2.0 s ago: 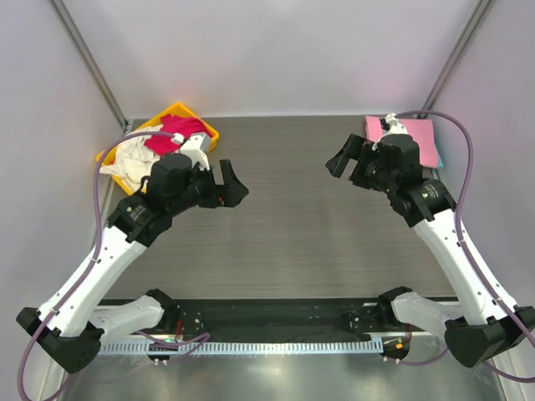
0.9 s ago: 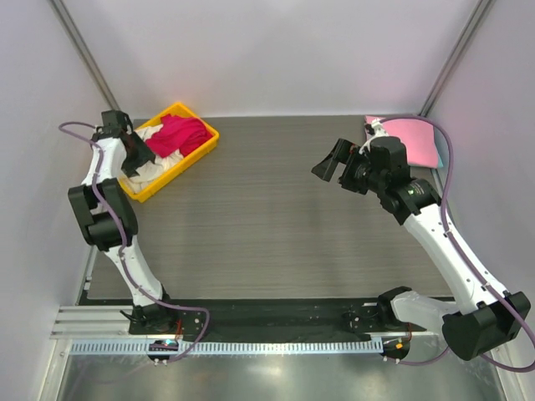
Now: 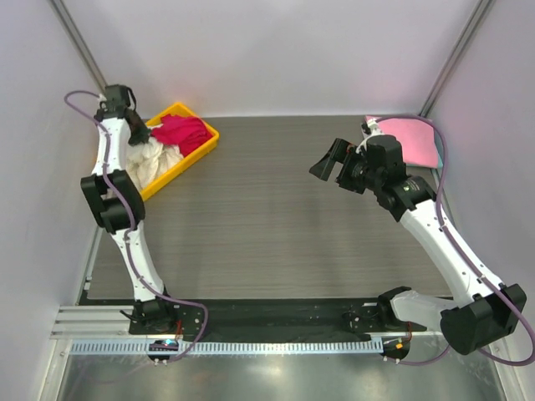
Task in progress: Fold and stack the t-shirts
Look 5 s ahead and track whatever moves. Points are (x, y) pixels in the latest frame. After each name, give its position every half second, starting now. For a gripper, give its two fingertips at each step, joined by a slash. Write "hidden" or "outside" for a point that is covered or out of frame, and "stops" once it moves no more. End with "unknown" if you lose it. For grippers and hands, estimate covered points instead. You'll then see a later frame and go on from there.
cream white t-shirt: (145, 160) (160, 134) (160, 128) (186, 164) (211, 200) (224, 229) (224, 229) (227, 228) (275, 228) (291, 233) (283, 193)
robot's left gripper: (147, 141)/(147, 141) (137, 74)/(137, 74) (132, 43)/(132, 43) (143, 27)/(143, 27) (170, 76)/(170, 76) (196, 177)/(196, 177) (191, 180)/(191, 180) (194, 184)/(194, 184) (212, 185)/(212, 185) (218, 202)/(218, 202) (223, 157)/(223, 157)
robot's right gripper: (312, 170)/(336, 179) (312, 171)/(335, 181) (313, 174)/(336, 183) (316, 174)/(339, 183) (318, 181)/(340, 190) (295, 217)/(316, 226) (270, 244)/(289, 247) (286, 237)/(286, 237) (349, 191)/(349, 191) (340, 158)/(340, 158) (336, 90)/(336, 90)

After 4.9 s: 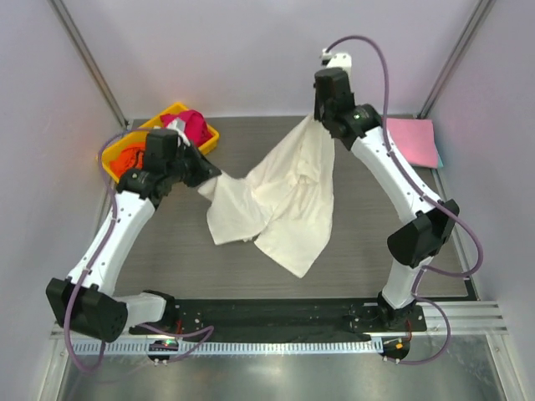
cream white t-shirt: (282, 198) (288, 156) (284, 219) (283, 219) (283, 219) (283, 219) (285, 217) (290, 214) (293, 211) stops
robot's left gripper: (220, 171)/(220, 171) (220, 173)/(220, 173) (206, 195)/(206, 195) (192, 203)/(203, 201) (211, 222)/(223, 218) (201, 240)/(214, 233) (178, 244)/(190, 233) (177, 257)/(187, 247) (185, 224)/(185, 224) (203, 208)/(203, 208) (183, 204)/(192, 199)
robot's right gripper: (327, 106)/(327, 106) (376, 121)/(376, 121) (358, 234)/(358, 234) (351, 233)/(362, 238) (319, 206)/(328, 210) (307, 187)/(314, 190) (320, 171)/(326, 174) (328, 165)/(333, 169) (330, 170)/(336, 174) (333, 178)/(340, 182) (331, 173)/(338, 177)

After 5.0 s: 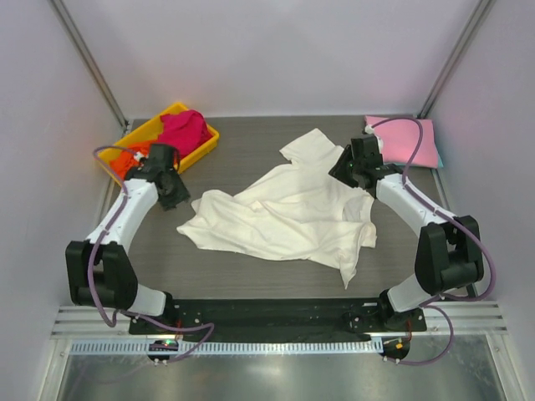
robot's left gripper: (179, 206)/(188, 201) (178, 236)/(186, 228) (195, 213)/(200, 207) (200, 207)/(205, 201) (199, 210)/(204, 204) (184, 208)/(191, 202) (184, 231)/(191, 224) (190, 233)/(195, 224) (192, 230)/(194, 225) (189, 236)/(194, 226) (187, 244)/(193, 233)
robot's right gripper: (330, 173)/(338, 177) (328, 175)/(335, 179) (279, 195)/(288, 195) (222, 236)/(231, 228) (207, 228)/(216, 220) (215, 223)/(215, 223) (212, 226)/(212, 226) (211, 230)/(211, 230) (210, 232)/(210, 232) (212, 235)/(212, 235) (206, 238)/(206, 238)

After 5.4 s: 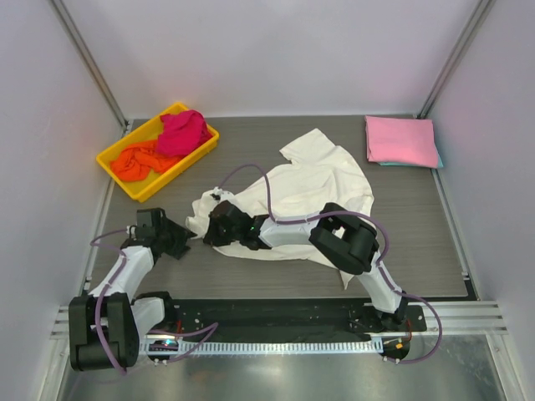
cream white t-shirt: (293, 211) (293, 211) (293, 209) (293, 208) (293, 209) (293, 209) (293, 208) (302, 203) (300, 202) stops
robot's left gripper: (189, 246)/(194, 235) (191, 242)/(194, 236) (178, 220)/(178, 220) (175, 221)/(175, 221) (182, 216)/(182, 216) (185, 219)/(185, 219) (181, 218)/(181, 218) (168, 218)/(168, 218) (165, 212)/(165, 212) (178, 211)/(178, 211) (181, 209)/(181, 209)
robot's right gripper: (206, 240)/(206, 240) (205, 243)/(205, 243) (213, 245)/(223, 244) (306, 232)/(319, 237) (360, 234)/(371, 241) (354, 241)/(365, 248) (362, 241)/(362, 241) (390, 230)/(390, 230) (385, 207)/(390, 210) (375, 211)/(383, 218) (353, 242)/(360, 249)

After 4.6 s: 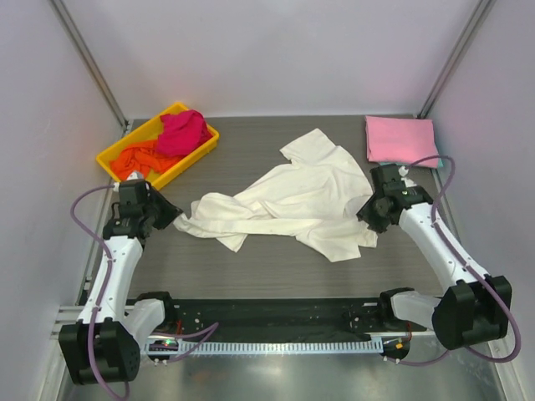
cream white t-shirt: (297, 200) (297, 200) (297, 200) (297, 200) (297, 200) (294, 194) (293, 192) (307, 214) (305, 181) (296, 138) (301, 167)
robot's left gripper: (180, 211)/(180, 211) (181, 209)/(181, 209) (180, 209)/(180, 209) (180, 210)/(180, 210) (180, 211)/(180, 211) (178, 199)/(178, 199) (158, 139)/(158, 139) (152, 152)/(152, 152) (204, 111)/(204, 111) (194, 42)/(194, 42) (184, 142)/(184, 142)
robot's right gripper: (361, 220)/(369, 227) (353, 246)/(360, 253) (356, 255)/(363, 262) (355, 253)/(362, 259) (361, 251)/(361, 251) (367, 213)/(367, 213) (431, 137)/(431, 137) (467, 139)/(467, 139) (374, 64)/(374, 64) (465, 7)/(465, 7) (430, 139)/(430, 139)

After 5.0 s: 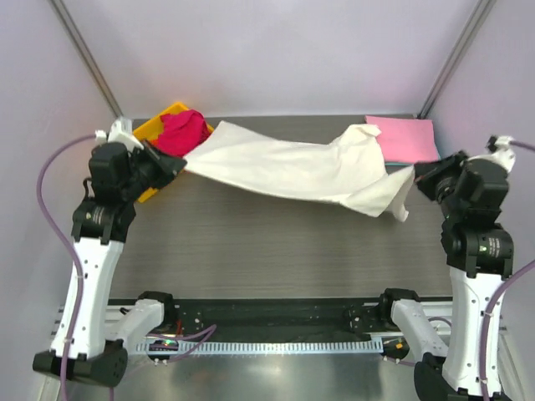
cream white t-shirt: (301, 169) (296, 199) (294, 207) stops
robot's left gripper: (184, 159)/(184, 159) (189, 219)/(189, 219) (182, 224)/(182, 224) (184, 222)/(184, 222) (185, 224)/(185, 224) (184, 221)/(184, 221) (178, 209)/(186, 204) (186, 237)/(194, 231) (180, 249)/(189, 243) (181, 246)/(188, 242) (181, 246)/(181, 246)
robot's right gripper: (419, 164)/(419, 164) (400, 234)/(400, 234) (391, 225)/(391, 225) (380, 205)/(380, 205) (374, 187)/(374, 187) (371, 185)/(371, 185) (355, 179)/(365, 182) (342, 210)/(351, 214) (347, 223)/(355, 226) (349, 225)/(357, 229) (355, 227)/(362, 231)

